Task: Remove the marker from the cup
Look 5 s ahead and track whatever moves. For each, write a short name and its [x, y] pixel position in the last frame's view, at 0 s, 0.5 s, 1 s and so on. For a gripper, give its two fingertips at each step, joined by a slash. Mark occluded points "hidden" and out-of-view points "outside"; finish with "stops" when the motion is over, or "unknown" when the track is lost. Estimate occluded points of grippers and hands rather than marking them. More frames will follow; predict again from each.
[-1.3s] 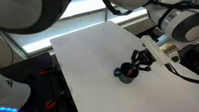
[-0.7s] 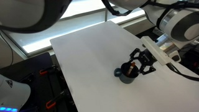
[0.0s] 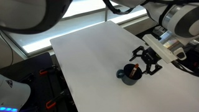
red-capped marker: [134, 71] [133, 71] [132, 71] [132, 71] [134, 72] [134, 72] [136, 71] [148, 66] [155, 73] [146, 80] [135, 86]
gripper: [140, 74]/[131, 62] [143, 74]/[134, 62] [142, 74]/[134, 64] [142, 75]/[133, 64] [139, 73]/[135, 67] [138, 71]/[136, 69] [140, 70]/[139, 68] [155, 63]/[153, 61] [163, 70]/[161, 68] [153, 89]/[151, 86] [141, 91]/[139, 86]

